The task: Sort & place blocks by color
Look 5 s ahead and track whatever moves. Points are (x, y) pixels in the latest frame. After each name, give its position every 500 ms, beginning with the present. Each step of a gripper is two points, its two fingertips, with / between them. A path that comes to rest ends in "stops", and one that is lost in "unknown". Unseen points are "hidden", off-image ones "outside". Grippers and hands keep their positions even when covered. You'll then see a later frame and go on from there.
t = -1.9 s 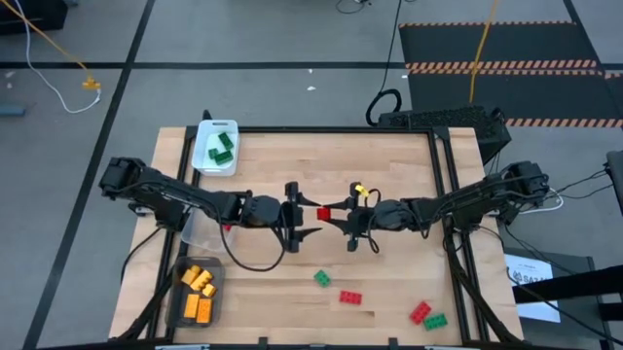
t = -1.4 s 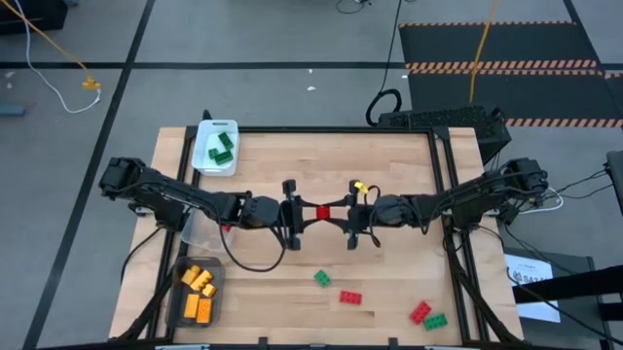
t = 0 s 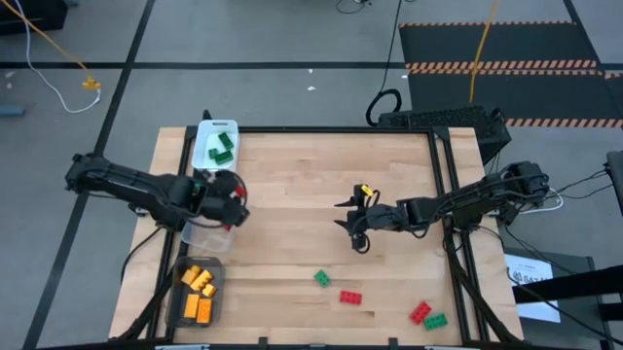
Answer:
small red block: (238, 192) hidden hidden hidden hidden hidden hidden hidden hidden (230, 203) (230, 203)
long red block: (350, 297) (350, 297) (350, 297) (350, 297) (350, 297) (350, 297) (350, 295) (344, 278) (334, 238) (326, 225) (324, 224)
robot's left gripper: (236, 189)/(243, 196) (214, 196)/(223, 202) (224, 190)/(239, 202) (282, 185)/(290, 202) (288, 174)/(297, 190) (289, 182)/(296, 199) (289, 182)/(296, 199) (290, 183)/(297, 200) (307, 210)/(307, 231) (316, 218)/(315, 239) (314, 216)/(314, 237)
robot's right gripper: (333, 219)/(334, 206) (335, 221)/(336, 207) (335, 227)/(336, 213) (354, 278)/(350, 264) (361, 297)/(359, 282) (353, 315)/(351, 293) (351, 298)/(350, 280) (347, 281)/(346, 273) (333, 237)/(335, 229) (325, 226)/(327, 218) (323, 227)/(324, 219)

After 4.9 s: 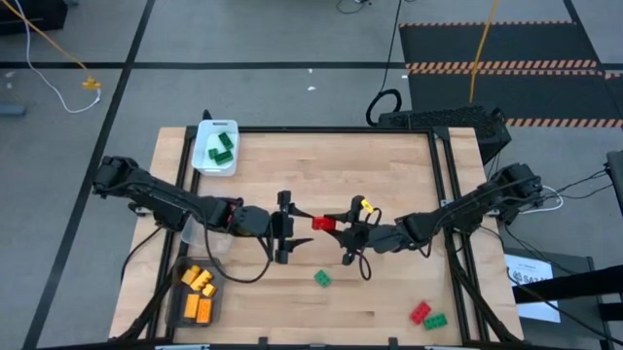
long red block: (324, 224) (323, 225) (323, 226) (323, 227) (322, 226) (311, 215) (265, 192) (235, 197) (212, 221) (205, 236) (205, 236)
robot's left gripper: (315, 217)/(314, 237) (313, 212)/(313, 233) (321, 220)/(321, 240) (322, 220)/(321, 241) (321, 220)/(321, 234) (315, 213)/(316, 223) (258, 184)/(263, 193) (218, 189)/(226, 194) (217, 192)/(232, 202) (238, 190)/(250, 203) (293, 220)/(295, 238)
robot's right gripper: (323, 227)/(324, 219) (322, 229)/(323, 220) (321, 229)/(322, 220) (322, 229)/(323, 220) (322, 229)/(323, 220) (321, 231)/(324, 215) (322, 227)/(326, 210) (322, 227)/(326, 210) (322, 227)/(326, 210) (323, 233)/(327, 215) (350, 265)/(349, 246)

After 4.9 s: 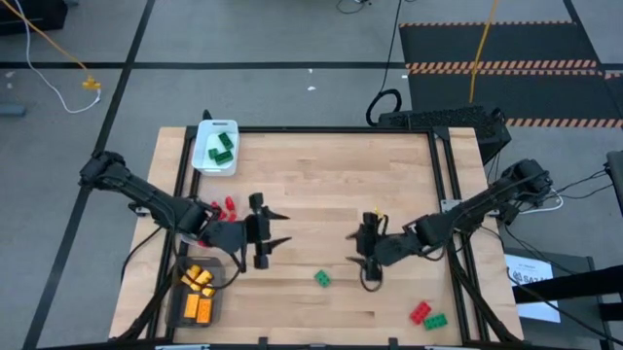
long green block: (435, 322) (435, 322) (435, 322) (435, 322) (433, 321) (416, 317) (399, 296) (378, 263) (370, 258) stops
robot's left gripper: (290, 218)/(292, 236) (310, 237)/(308, 255) (312, 231)/(311, 249) stops
robot's right gripper: (345, 257)/(345, 239) (397, 310)/(394, 293) (426, 325)/(423, 311) (444, 339)/(443, 325) (444, 337)/(444, 324) (424, 328)/(423, 316) (407, 302)/(406, 289) (385, 271)/(386, 259) (371, 275)/(370, 261) (375, 267)/(375, 251) (371, 270)/(372, 250)

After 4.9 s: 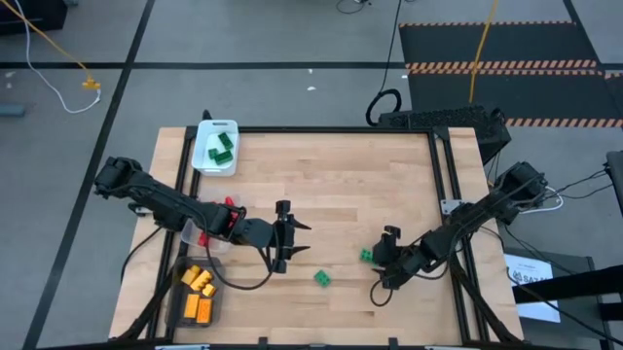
long green block: (371, 258) (368, 254) (347, 244) (328, 230) (327, 226) (326, 224) (325, 223) (322, 217) (289, 177) hidden hidden
robot's left gripper: (311, 229)/(310, 246) (312, 229)/(310, 246) (312, 228)/(311, 245) (309, 217)/(310, 233) (311, 221)/(312, 241) (318, 215)/(320, 239) (320, 212)/(323, 233) (320, 213)/(321, 223) (287, 173)/(293, 181) (231, 134)/(240, 137) (213, 131)/(224, 134)
robot's right gripper: (371, 268)/(372, 248) (368, 260)/(369, 247) (349, 248)/(349, 242) (330, 233)/(331, 227) (329, 229)/(331, 223) (328, 226)/(329, 220) (328, 226)/(329, 220) (328, 224)/(329, 221) (327, 227)/(329, 216) (328, 233)/(331, 221) (332, 233)/(336, 220)

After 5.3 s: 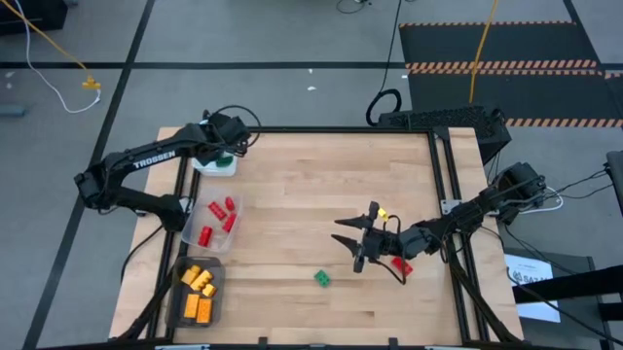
long red block: (402, 265) (402, 265) (402, 265) (402, 265) hidden hidden hidden hidden hidden (333, 220) (332, 221)
robot's left gripper: (211, 132)/(227, 137) (252, 144)/(266, 157) (294, 211)/(294, 232) (306, 222)/(302, 244) (306, 218)/(303, 240) (304, 219)/(301, 241) (304, 219)/(301, 241) (305, 211)/(304, 232) (311, 212)/(311, 232) (321, 212)/(321, 233) (326, 212)/(327, 233)
robot's right gripper: (332, 233)/(336, 220) (333, 228)/(338, 216) (337, 236)/(341, 225) (369, 249)/(372, 239) (404, 268)/(409, 257) (398, 269)/(407, 253) (400, 264)/(406, 254) (375, 256)/(377, 249) (334, 222)/(336, 213) (330, 223)/(331, 214) (327, 225)/(328, 216)

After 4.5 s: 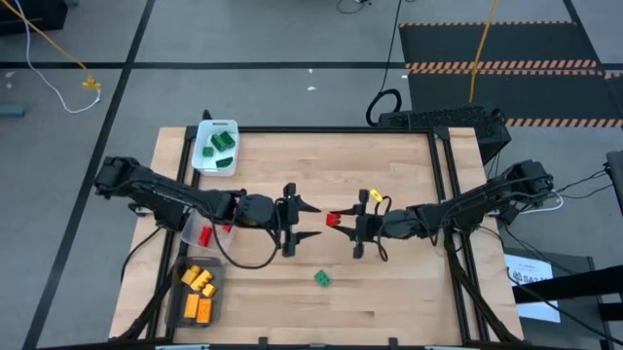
robot's left gripper: (321, 212)/(321, 233) (326, 212)/(327, 233) (328, 208)/(329, 234) (333, 212)/(334, 234) (335, 216)/(335, 232) (334, 218)/(334, 234) (334, 219)/(334, 235) (333, 225)/(333, 233) (329, 218)/(330, 231) (328, 207)/(331, 235) (331, 211)/(333, 239)

